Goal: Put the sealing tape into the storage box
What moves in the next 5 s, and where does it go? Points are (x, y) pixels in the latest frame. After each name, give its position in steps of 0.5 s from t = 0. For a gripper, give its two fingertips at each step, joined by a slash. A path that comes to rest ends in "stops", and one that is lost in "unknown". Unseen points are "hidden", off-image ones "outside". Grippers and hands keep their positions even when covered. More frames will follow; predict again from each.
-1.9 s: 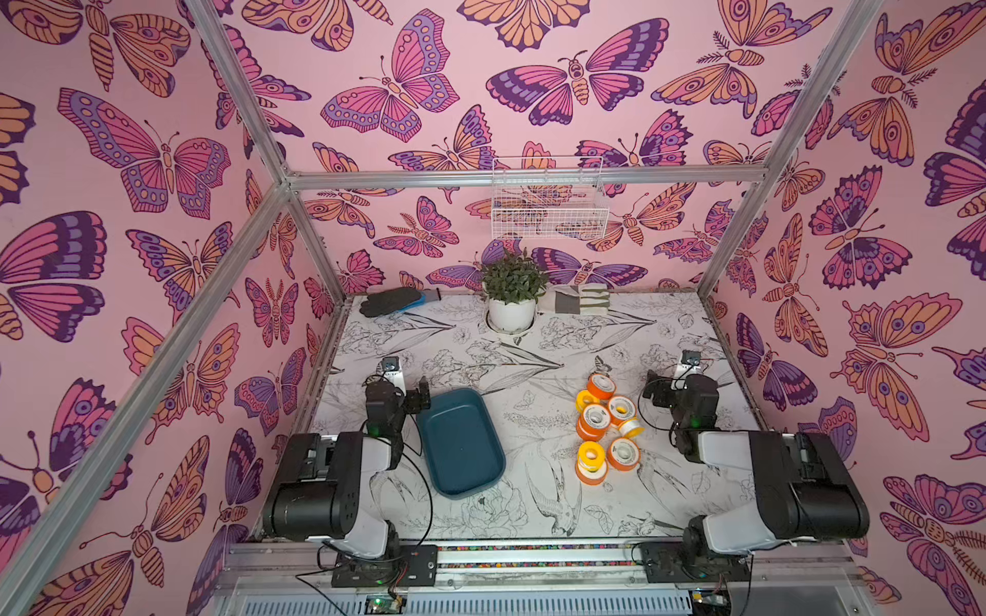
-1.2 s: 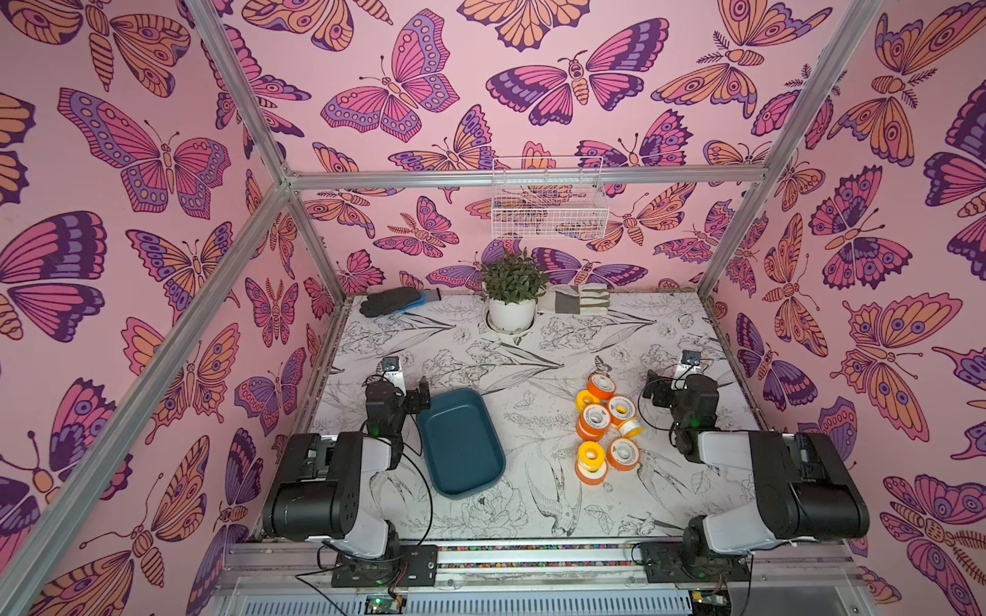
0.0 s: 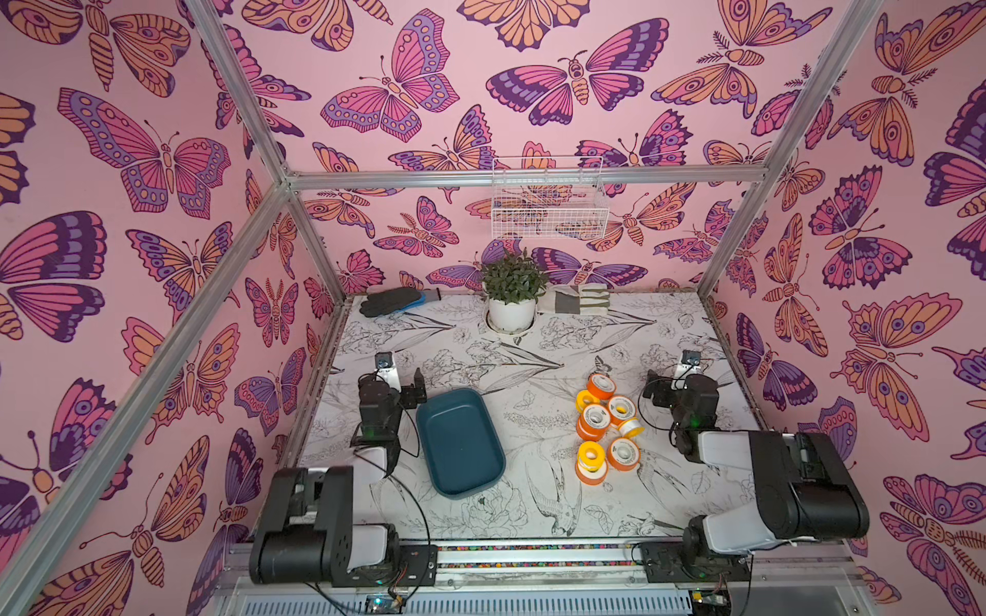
dark teal storage box: (459, 442) (459, 442) (459, 442) (459, 442) (459, 442) (487, 430) (499, 425) (508, 420) stops
left gripper: (382, 370)/(419, 370) (380, 363)/(421, 363) (394, 399)/(430, 396) (399, 422)/(430, 420) (421, 451)/(436, 450) (448, 430)/(461, 428) (461, 424)/(473, 423) (469, 419)/(482, 420) (457, 421)/(473, 423) (445, 422)/(463, 427) (436, 423)/(456, 430)
right gripper: (649, 371)/(683, 371) (689, 343)/(733, 353) (667, 382)/(704, 396) (649, 387)/(683, 400) (652, 388)/(684, 400) (653, 388)/(686, 400) (653, 388)/(686, 400) (650, 387)/(680, 399) (631, 381)/(653, 394) (613, 375)/(626, 388) (596, 372)/(606, 384)

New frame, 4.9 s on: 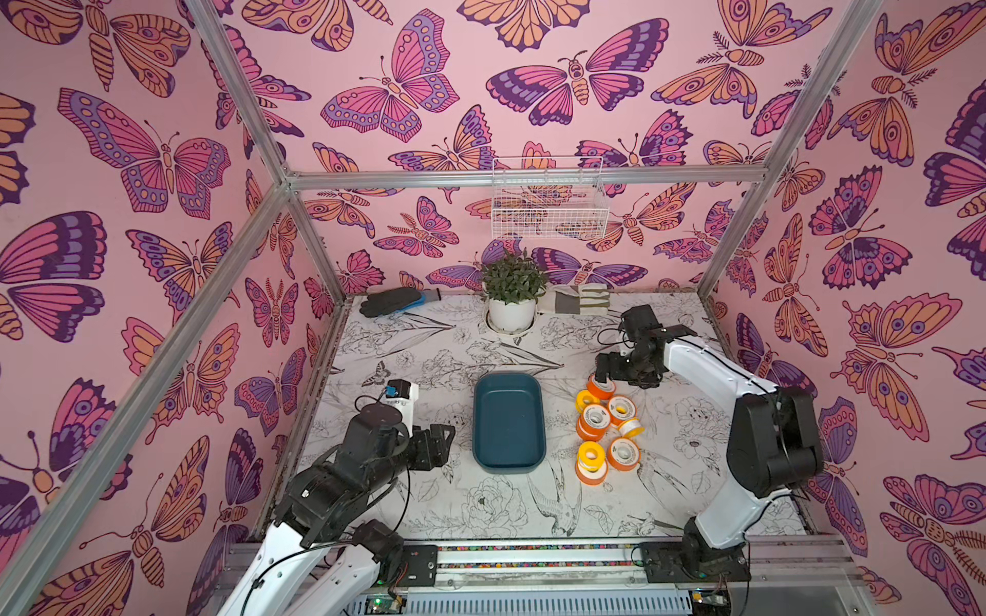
orange and white sealing tape roll: (601, 387) (601, 388) (601, 390) (602, 386) hidden hidden hidden (518, 400) stops
right gripper: (598, 370)/(604, 383) (590, 383)/(616, 388) (589, 387)/(615, 390) (590, 383)/(616, 386) (559, 381)/(584, 386) (507, 380)/(532, 388) (506, 393)/(531, 392) (505, 404)/(530, 395) stops

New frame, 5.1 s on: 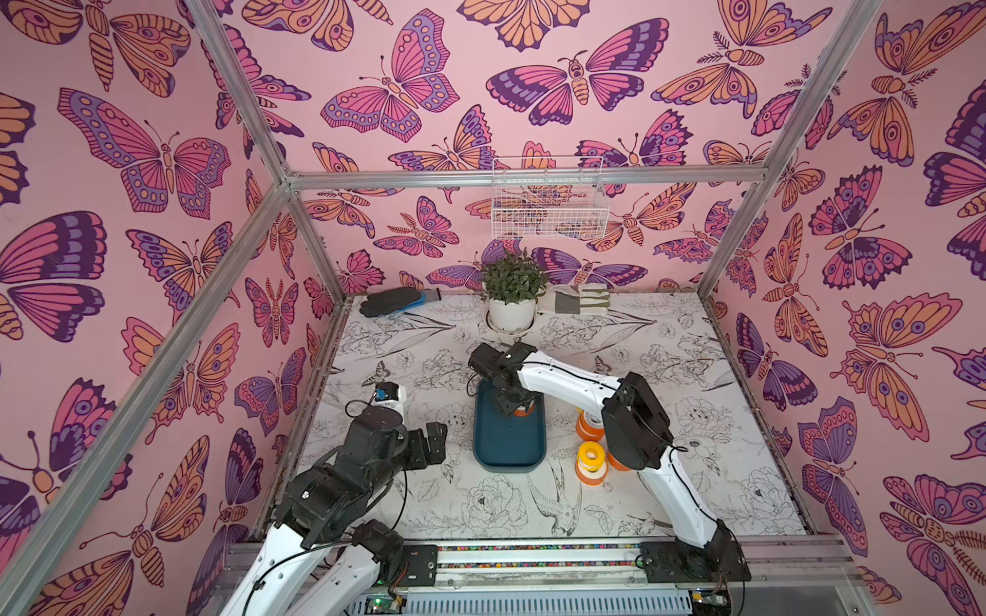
left gripper: (425, 422)/(447, 427) (423, 423)/(445, 428) (425, 423)/(447, 428) (437, 425)/(457, 431) (518, 399)/(534, 407) (576, 400)/(599, 413) (583, 408)/(615, 426) (581, 412)/(614, 429) (579, 413)/(610, 430) (575, 412)/(604, 428) (563, 404)/(591, 420)
right gripper: (504, 410)/(535, 399) (565, 394)/(587, 390) (618, 391)/(635, 390) (638, 394)/(660, 400) stops

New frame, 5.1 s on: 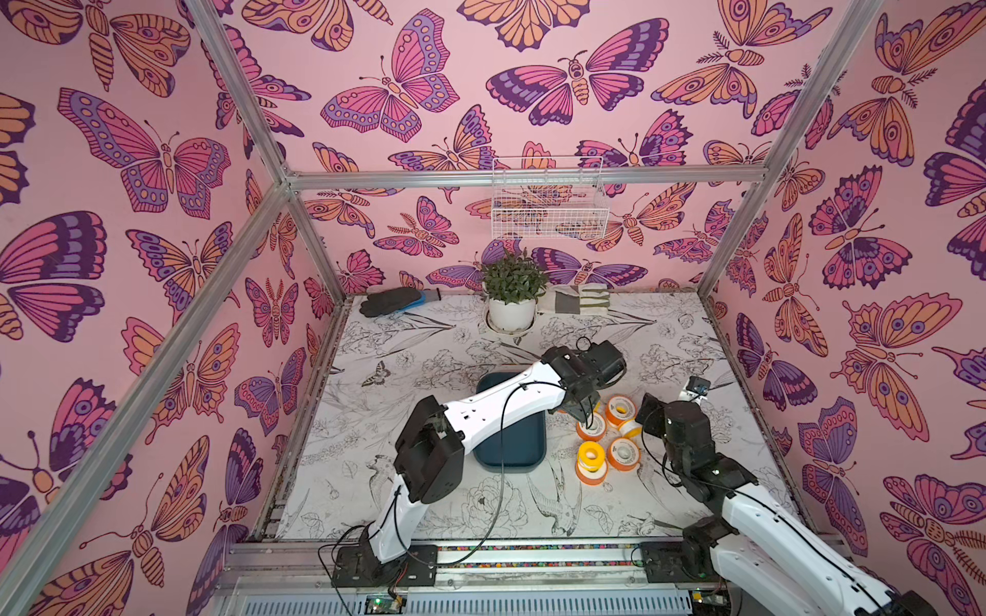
left gripper: (561, 402)/(589, 419) (536, 407)/(564, 423) (512, 412)/(540, 427) (487, 417)/(516, 431) (488, 416)/(519, 428) (486, 421)/(520, 433) (485, 436)/(519, 451) (483, 430)/(517, 445) (485, 422)/(517, 435) (472, 417)/(499, 426) (438, 428)/(457, 435)

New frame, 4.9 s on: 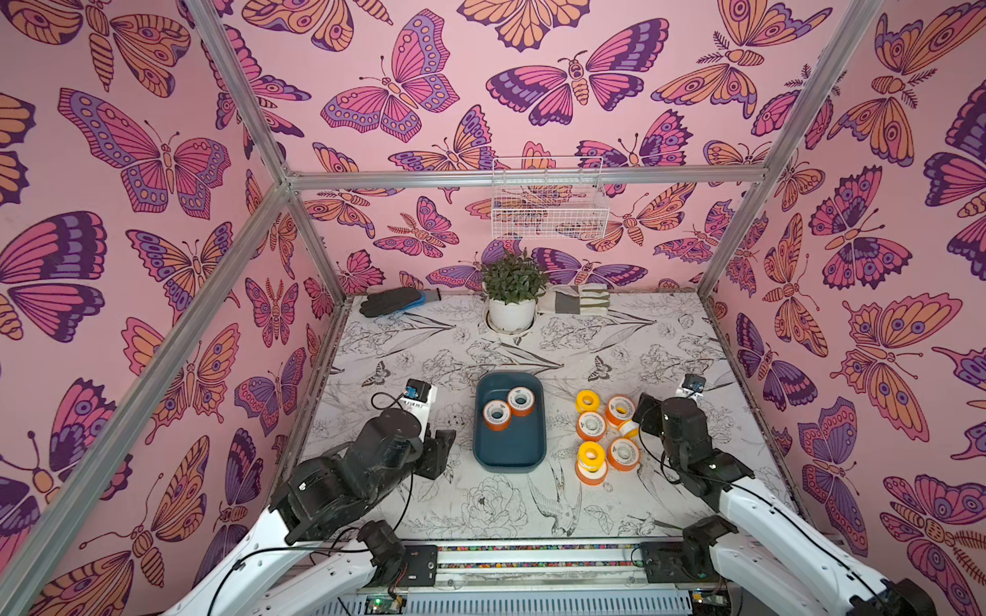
orange and white sealing tape roll: (619, 410) (619, 410) (619, 410) (619, 410) hidden hidden hidden (527, 416) (518, 429) stops
right gripper: (641, 394)/(664, 400) (612, 379)/(635, 379) (607, 394)/(636, 395) (603, 409)/(636, 412) (598, 407)/(629, 409) (587, 403)/(618, 403) (577, 399)/(608, 396) (514, 420)/(541, 411) (505, 433)/(531, 422) stops

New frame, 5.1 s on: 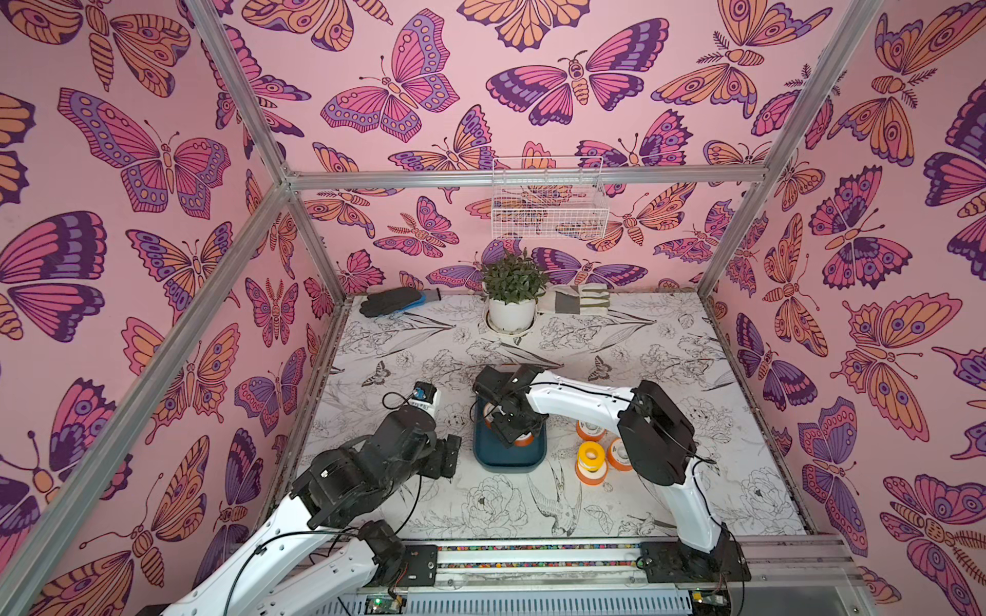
left gripper: (444, 434)/(462, 439) (442, 434)/(461, 439) (442, 434)/(461, 439) (442, 434)/(461, 439) (447, 432)/(465, 437) (480, 420)/(499, 428) (562, 396)/(584, 409) (583, 406)/(610, 421) (578, 417)/(612, 433) (573, 420)/(606, 436) (569, 416)/(598, 433)
right gripper: (505, 440)/(538, 427) (505, 438)/(538, 424) (538, 403)/(558, 396) (616, 398)/(634, 394) (632, 396)/(653, 398) (638, 393)/(661, 400) stops

